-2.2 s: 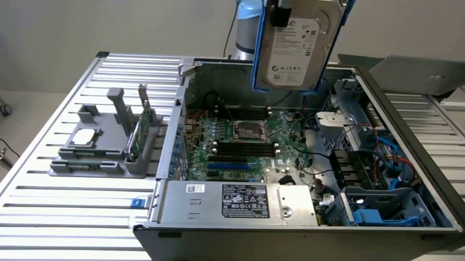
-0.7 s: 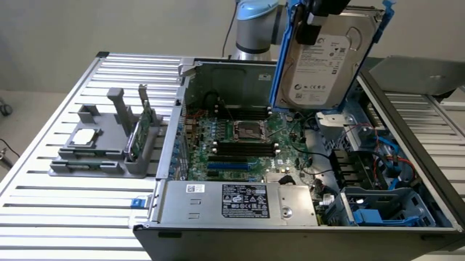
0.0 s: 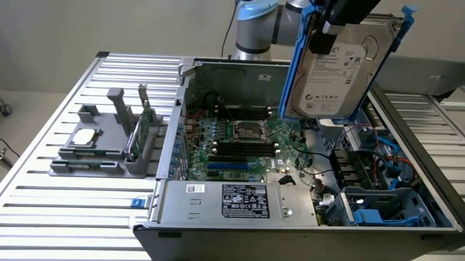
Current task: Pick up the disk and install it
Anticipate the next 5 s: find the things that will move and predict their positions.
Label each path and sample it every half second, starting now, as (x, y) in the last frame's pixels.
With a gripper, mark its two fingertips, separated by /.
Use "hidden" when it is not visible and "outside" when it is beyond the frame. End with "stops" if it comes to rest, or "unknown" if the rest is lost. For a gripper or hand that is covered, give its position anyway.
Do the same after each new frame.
hard disk in blue caddy: (341, 67) (353, 73) (365, 80) (377, 88) (390, 97) (402, 106) (412, 116) (421, 125) (425, 133) (428, 141) (429, 149)
gripper: (317, 52)/(322, 63) (326, 60)/(332, 71) (337, 67)/(344, 79) (349, 75)/(357, 87) (362, 83)/(371, 96) (376, 92)/(386, 106) (388, 101)/(399, 116) (401, 110)/(413, 126) (411, 121)/(424, 137) (416, 129)/(428, 146) (414, 135)/(426, 151)

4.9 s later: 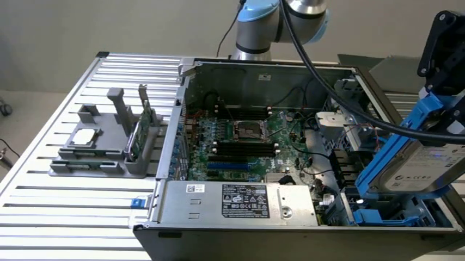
hard disk in blue caddy: (430, 148) (425, 152) (422, 155) (419, 158) (417, 159) (415, 160) (413, 162) (412, 163) (410, 164) (409, 165) (407, 167)
gripper: (414, 134)/(426, 150) (410, 139)/(422, 155) (407, 143)/(418, 159) (404, 145)/(415, 160) (403, 146)/(413, 162) (401, 147)/(412, 163) (401, 148)/(411, 163) (399, 150)/(409, 165) (397, 152)/(407, 167) stops

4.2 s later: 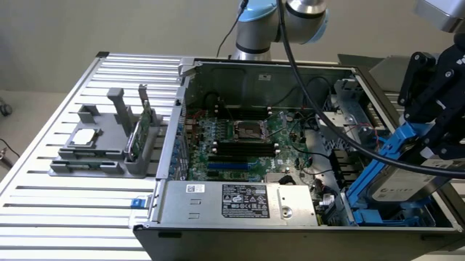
hard disk in blue caddy: (410, 165) (408, 166) (407, 167) (405, 169) (404, 170) (402, 172) (400, 174) (397, 176) (394, 179) (391, 183) (389, 184)
gripper: (397, 152)/(406, 167) (395, 152)/(404, 168) (393, 154)/(402, 169) (391, 155)/(400, 170) (389, 156)/(397, 171) (387, 158)/(395, 173) (385, 160)/(392, 175) (382, 163)/(390, 177) (379, 166)/(386, 181) (375, 170)/(382, 184) (374, 172)/(381, 186)

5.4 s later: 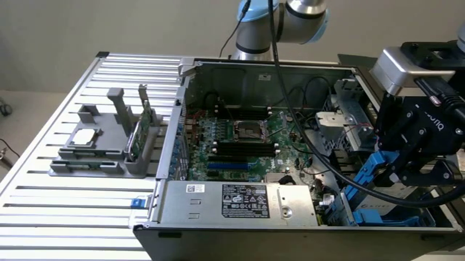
hard disk in blue caddy: (389, 185) (389, 185) (388, 186) (386, 188) (383, 190) (381, 192) (379, 194) (376, 196) (375, 198) (373, 200) (368, 207)
gripper: (374, 172)/(381, 186) (374, 172)/(381, 186) (374, 172)/(381, 186) (373, 172)/(380, 186) (370, 175)/(377, 189) (366, 178)/(372, 192) (363, 182)/(369, 195) (361, 185)/(366, 198) (359, 187)/(364, 200) stops

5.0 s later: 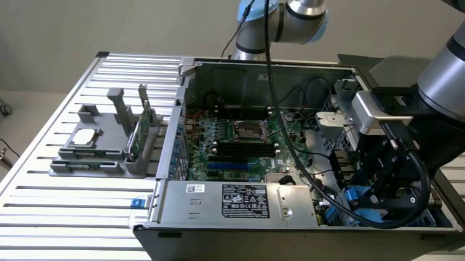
gripper: (357, 185)/(364, 204) (359, 183)/(367, 202) (364, 182)/(372, 199) (369, 186)/(372, 195) (375, 190)/(375, 191) (381, 191)/(381, 191) (383, 192)/(383, 193) (380, 195)/(381, 195) stops

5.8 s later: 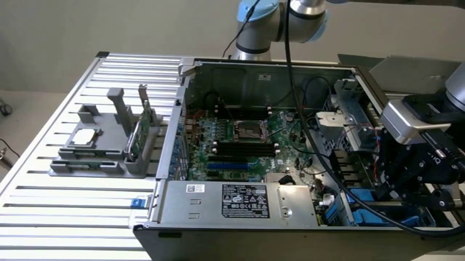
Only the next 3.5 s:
gripper: (381, 199)/(381, 199) (381, 200)/(381, 200) (385, 196)/(385, 196) (392, 190)/(392, 190) stops

